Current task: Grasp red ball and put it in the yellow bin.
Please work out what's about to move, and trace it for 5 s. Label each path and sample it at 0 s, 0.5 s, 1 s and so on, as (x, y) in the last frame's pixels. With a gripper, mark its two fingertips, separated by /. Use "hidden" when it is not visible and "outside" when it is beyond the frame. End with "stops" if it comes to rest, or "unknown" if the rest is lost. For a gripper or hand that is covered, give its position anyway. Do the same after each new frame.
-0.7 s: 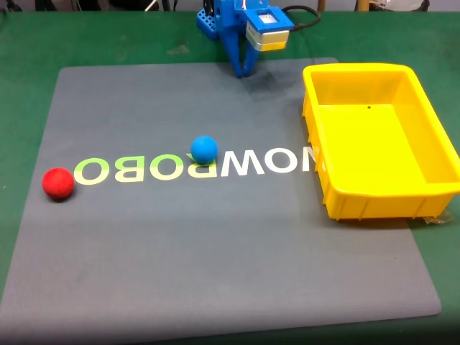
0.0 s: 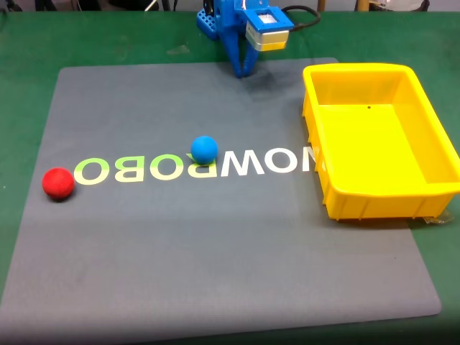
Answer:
red ball: (58, 183) (58, 183) (58, 183) (58, 183) (58, 183) (58, 183) (58, 183) (53, 182) (47, 180) (48, 167) (111, 126)
blue gripper: (239, 77)/(244, 75) (217, 66)/(246, 67) (194, 55)/(248, 58) (120, 67)/(187, 79) (67, 120)/(130, 136) (51, 152)/(113, 168) (40, 171)/(102, 188) (34, 182)/(79, 197) (33, 186)/(59, 198) (35, 173)/(59, 185) (99, 135)/(124, 145)

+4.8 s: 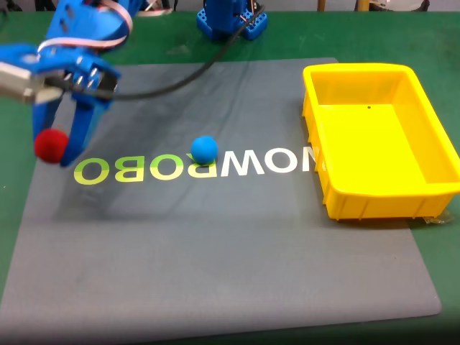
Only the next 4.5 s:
red ball: (52, 146) (201, 96) (350, 47) (399, 42) (399, 74) (397, 119) (398, 140) stops
blue gripper: (39, 152)/(63, 166) (189, 109)/(215, 113) (340, 65)/(367, 60) (392, 55)/(423, 46) (376, 54)/(412, 43) (329, 44)/(359, 38) (267, 65)/(282, 62) (234, 79)/(240, 78) (231, 78)/(237, 76) (230, 78)/(236, 76)

